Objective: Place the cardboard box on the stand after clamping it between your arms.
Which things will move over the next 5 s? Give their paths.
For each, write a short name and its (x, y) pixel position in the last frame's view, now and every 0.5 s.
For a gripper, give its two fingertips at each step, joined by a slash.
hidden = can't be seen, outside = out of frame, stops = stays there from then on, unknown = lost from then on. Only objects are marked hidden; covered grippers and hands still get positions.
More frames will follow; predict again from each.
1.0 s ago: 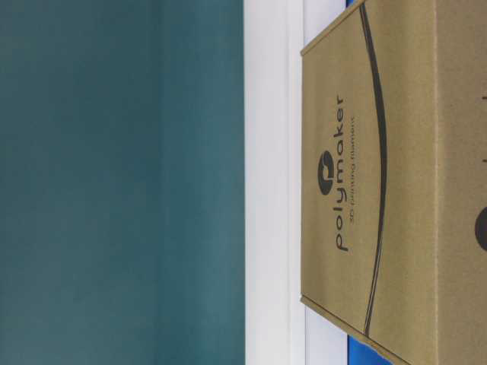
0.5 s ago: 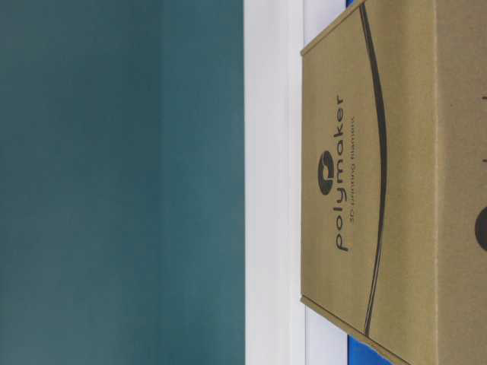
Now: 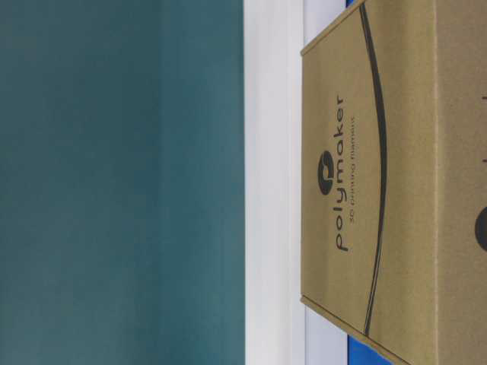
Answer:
cardboard box: (430, 176) (430, 176) (430, 176) (431, 179) (408, 165) (323, 165) (235, 165) (234, 169) (228, 158) (225, 162) (222, 173)
left gripper: outside outside (390, 335)/(394, 342) (405, 329)/(411, 337) (381, 316)/(389, 326) (308, 317)/(315, 326) (233, 318)/(238, 327) (245, 322)/(250, 334) (230, 297)/(234, 307) (208, 287)/(212, 295) (215, 288)/(218, 296)
right gripper: outside outside outside (403, 34)/(407, 25) (389, 17)/(393, 8) (320, 20)/(324, 11) (250, 24)/(253, 14) (235, 31)/(239, 19) (237, 29)/(241, 18) (246, 44)/(249, 33) (237, 67)/(240, 58)

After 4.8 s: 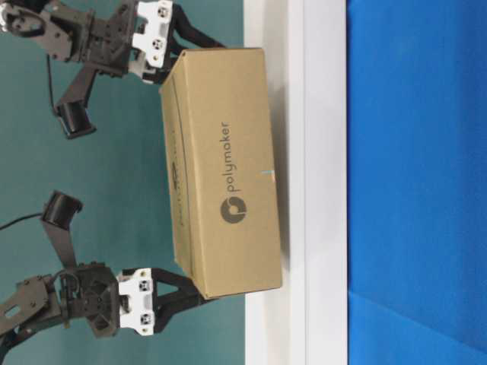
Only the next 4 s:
cardboard box: (221, 173) (224, 174) (228, 174) (236, 171) (240, 167) stops
left gripper: (215, 290)/(219, 298) (214, 286)/(217, 293) (213, 282)/(217, 289) (217, 276)/(220, 284) (215, 290)/(218, 298) (197, 332)/(201, 339) outside outside outside
right gripper: (236, 66)/(239, 56) (240, 69)/(243, 60) (244, 70)/(247, 61) (252, 66)/(255, 58) (250, 53)/(256, 45) (210, 16)/(221, 7) outside outside outside

